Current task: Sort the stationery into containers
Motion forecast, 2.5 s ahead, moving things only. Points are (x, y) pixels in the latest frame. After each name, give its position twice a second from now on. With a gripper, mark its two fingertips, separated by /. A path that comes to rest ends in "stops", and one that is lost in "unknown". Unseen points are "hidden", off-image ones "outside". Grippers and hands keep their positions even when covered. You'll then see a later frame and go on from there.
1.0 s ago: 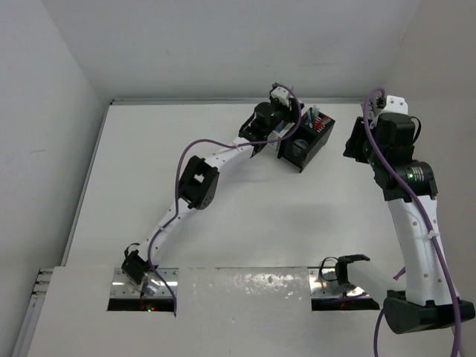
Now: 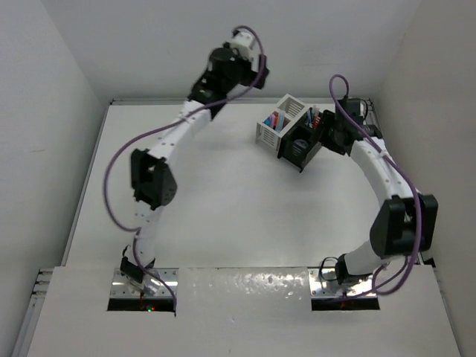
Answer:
robot's left gripper: (246, 63)/(268, 72) (80, 121)/(117, 124) (75, 159)/(110, 163) (77, 180)/(110, 180) (95, 174)/(127, 175) (106, 184)/(138, 184)
robot's right gripper: (313, 139)/(330, 147) (312, 136)/(325, 144) (312, 139)/(326, 146) (309, 139)/(324, 147) (319, 148)/(342, 161) (337, 178)/(361, 195)

